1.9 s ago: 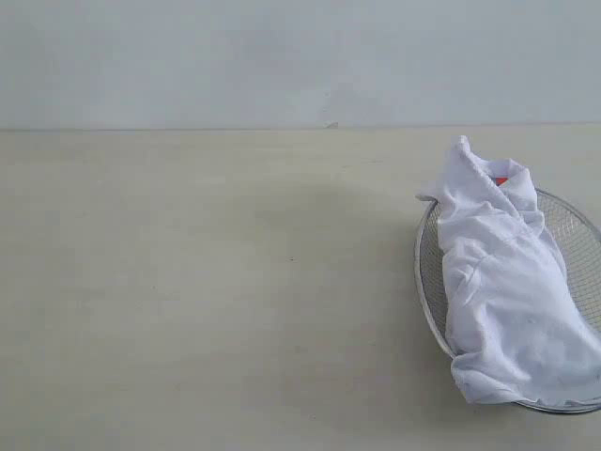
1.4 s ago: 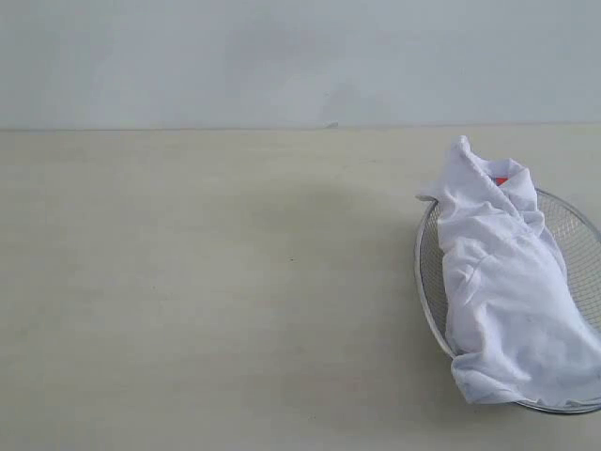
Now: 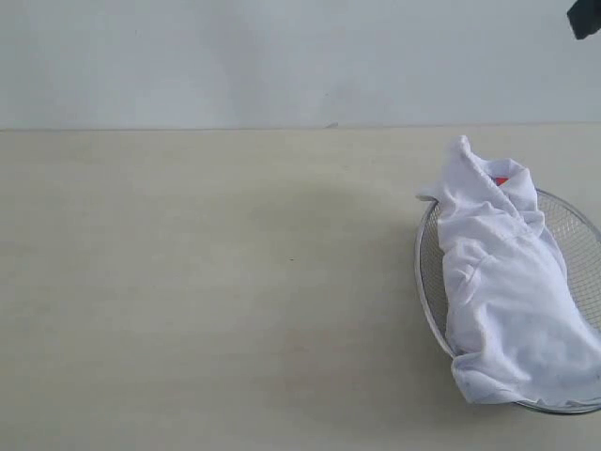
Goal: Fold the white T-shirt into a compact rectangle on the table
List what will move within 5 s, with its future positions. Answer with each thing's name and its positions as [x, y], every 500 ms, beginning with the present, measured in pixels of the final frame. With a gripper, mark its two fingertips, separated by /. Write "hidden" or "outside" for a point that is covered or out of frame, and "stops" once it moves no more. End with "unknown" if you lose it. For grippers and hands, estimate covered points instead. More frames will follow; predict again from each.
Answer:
white T-shirt with red lettering: [512, 291] [512, 291] [512, 291] [514, 294] [519, 300] [522, 295] [485, 266] [394, 213] [346, 213] [329, 248] [312, 282]
wire mesh basket: [521, 299] [521, 299] [521, 299] [523, 301] [527, 305] [527, 301] [524, 288] [519, 276] [516, 272] stops
robot's right gripper: outside [496, 165]/[554, 162] [464, 190]/[557, 194] [462, 254]/[550, 253] [483, 303]/[527, 302] [490, 307]/[519, 305] [496, 205]/[526, 201] [372, 123]/[400, 129] [285, 203]/[314, 204] [292, 253]/[319, 251] [261, 226]/[331, 223]

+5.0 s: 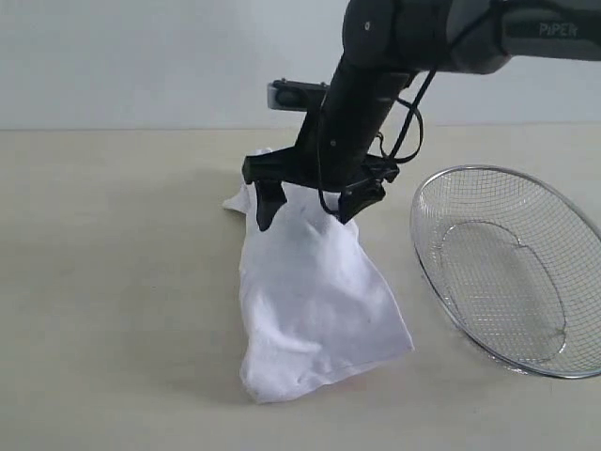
wire mesh basket: [516, 272] [516, 272] [516, 272] [517, 272] [511, 241] [504, 201] [503, 192] stops
robot's left gripper: outside outside outside outside outside outside outside outside outside [86, 73]/[89, 73] [237, 144]/[238, 143]
robot's right gripper: [261, 226]/[331, 223] [390, 129]/[391, 129] [512, 207]/[512, 206] [499, 249]/[500, 249] [491, 171]/[491, 171] [509, 151]/[509, 151] [504, 102]/[504, 102] [512, 15]/[512, 15] outside [449, 67]/[449, 67] [450, 224]/[451, 224]

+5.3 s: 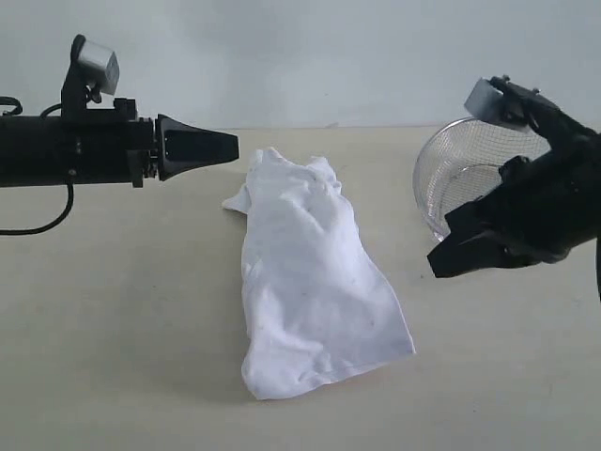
white T-shirt with red lettering: [312, 282] [312, 282] [312, 282] [312, 282] [290, 285] [235, 292] [212, 303] [212, 303] [212, 303] [213, 301] [218, 289]
robot's left gripper: [241, 149]/[242, 149] [240, 183]/[242, 183] [216, 142]/[220, 142] [180, 160]/[184, 161] [172, 149]/[176, 150] [35, 85]/[39, 86] [3, 133]/[7, 133] [77, 233]/[80, 233] [102, 274]/[106, 273] stops
robot's right gripper: [431, 265]/[431, 265] [399, 241]/[399, 240] [335, 238]/[377, 234] [314, 217]/[336, 217] [306, 211]/[306, 211] [76, 244]/[76, 244] [106, 310]/[106, 309] [341, 212]/[341, 212] [268, 268]/[298, 232] [259, 296]/[288, 261] [267, 249]/[268, 248]

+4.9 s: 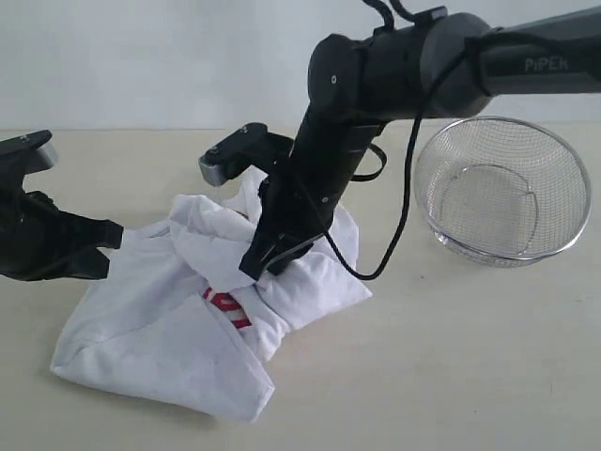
white T-shirt with red lettering: [214, 298] [235, 255] [255, 211] [285, 223] [306, 244] [314, 289] [319, 338] [319, 338] [311, 322] [271, 251] [307, 215]
robot's left gripper: [103, 270]/[107, 270] [98, 255]/[102, 255] [120, 251]/[123, 251] [138, 240]/[141, 240] [170, 200]/[173, 199] [185, 215]/[187, 215] [165, 217]/[168, 216] [148, 234]/[151, 233] [110, 211]/[113, 211] stops
robot's right gripper: [269, 268]/[270, 267] [262, 170]/[263, 169] [264, 151]/[265, 150] [272, 113]/[273, 111] [311, 129]/[318, 121] [326, 159]/[366, 117] [247, 279]/[279, 234] [238, 331]/[262, 285] [251, 264]/[251, 263] [197, 66]/[197, 65] outside

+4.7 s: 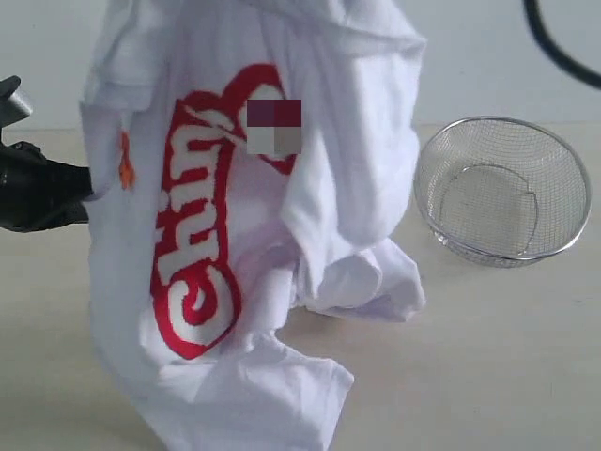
white T-shirt with red lettering: [246, 207] [347, 221] [347, 254] [331, 207] [328, 216] [325, 226] [324, 230] [317, 227] [312, 225] stops
robot's left gripper: [110, 212]/[113, 211] [110, 212]/[113, 212] [109, 212]/[112, 211] [106, 206]/[110, 205] [108, 198]/[111, 198] [225, 212]/[227, 212] [243, 254]/[245, 254] [211, 221]/[214, 221] [201, 191]/[203, 191] [233, 267]/[235, 268] [260, 285]/[262, 286]
robot's right gripper: outside outside [402, 31]/[403, 31] outside [340, 9]/[372, 3] [371, 7]/[385, 5] [380, 50]/[380, 50] [351, 164]/[352, 164] [324, 253]/[324, 253] [356, 244]/[356, 244] [355, 244]/[355, 244]

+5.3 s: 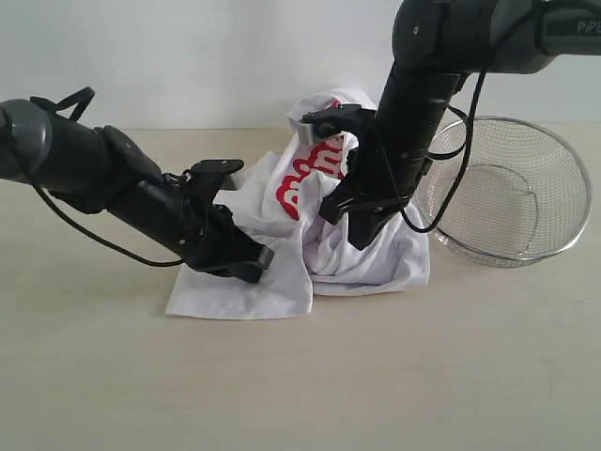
white T-shirt with red lettering: [312, 224] [303, 204] [294, 203] [291, 207] [288, 213] [272, 245] [259, 266] [248, 283] [237, 301] [255, 299] [261, 299]
robot's left gripper: [254, 282]/[257, 283] [185, 233]/[188, 233] [150, 212]/[153, 213] [144, 213]/[146, 213] [143, 212]/[146, 212] [143, 211]/[145, 212] [137, 212]/[140, 212] [124, 212]/[127, 212] [100, 213]/[102, 213] [87, 183]/[90, 183] [127, 181]/[130, 181]
robot's right gripper: [354, 245]/[354, 245] [341, 264]/[341, 264] [268, 303]/[286, 284] [267, 284]/[290, 260] [283, 283]/[283, 283] [227, 387]/[227, 386] [112, 352]/[112, 352] [97, 211]/[98, 211] [365, 372]/[365, 371] [492, 386]/[494, 383] [518, 334]/[558, 273]

